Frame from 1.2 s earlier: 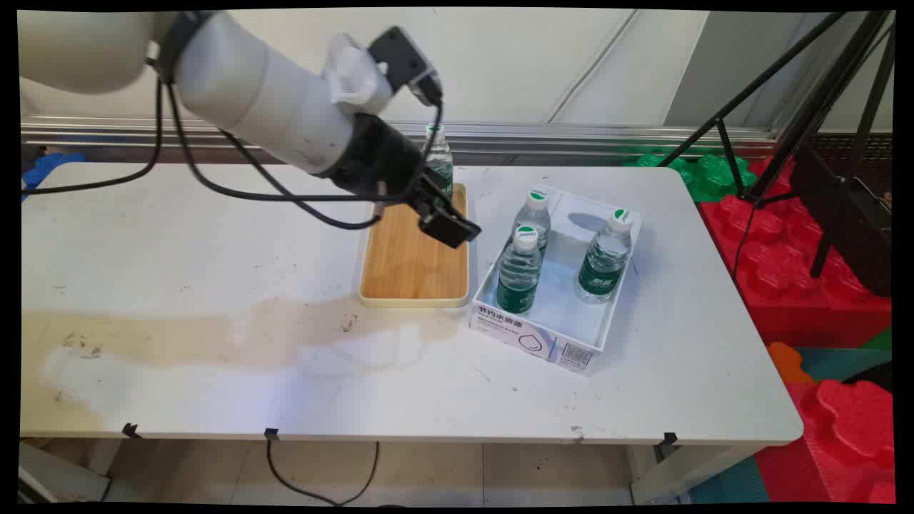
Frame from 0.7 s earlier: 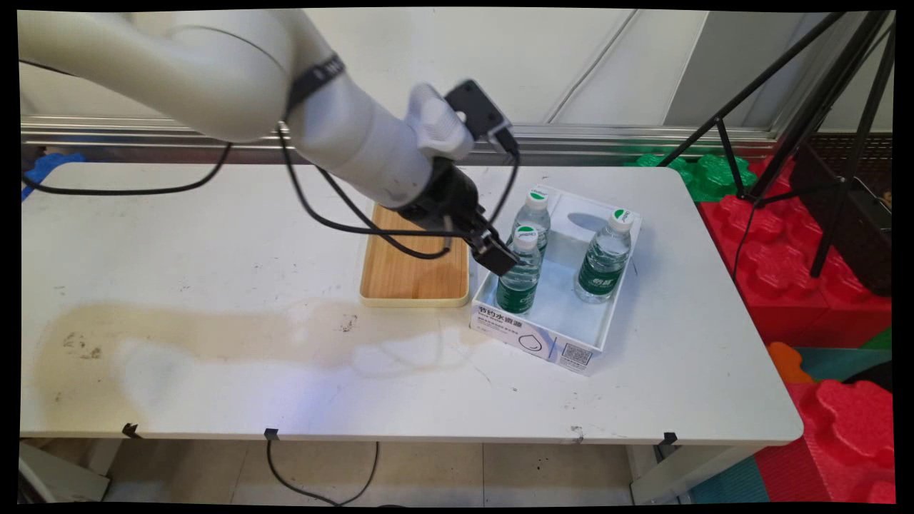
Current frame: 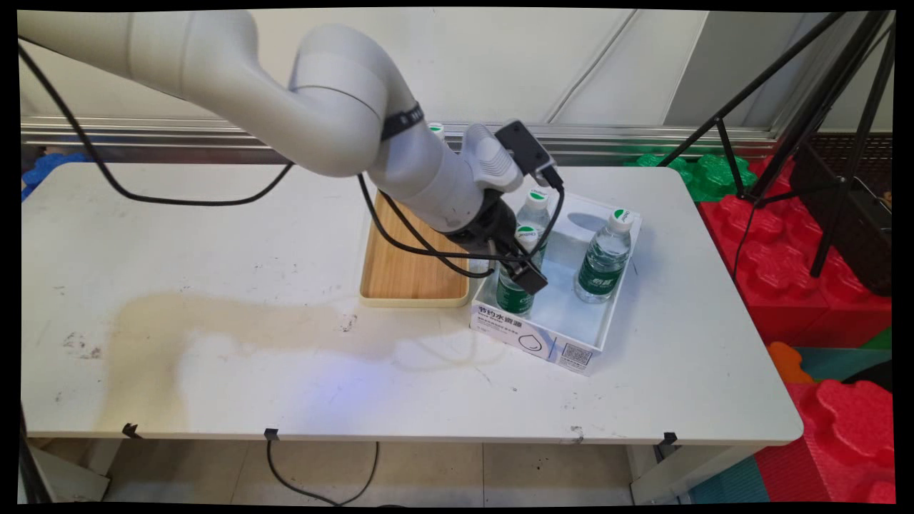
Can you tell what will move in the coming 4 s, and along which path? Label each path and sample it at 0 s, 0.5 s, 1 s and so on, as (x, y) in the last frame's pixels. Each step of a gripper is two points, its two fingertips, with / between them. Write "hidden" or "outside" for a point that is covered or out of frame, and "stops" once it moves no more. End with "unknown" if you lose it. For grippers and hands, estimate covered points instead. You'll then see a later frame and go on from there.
water bottle with green label: (518, 273) (517, 267) (516, 262) (492, 239) (454, 204) (415, 170) (381, 146) (379, 152) (387, 169)
robot gripper: (538, 288)/(540, 253) (537, 282)/(538, 250) (535, 275)/(536, 247) (509, 251)/(512, 225) (467, 214)/(474, 192) (425, 177)/(435, 158) (390, 153)/(400, 137) (389, 158)/(396, 142) (400, 172)/(403, 154)

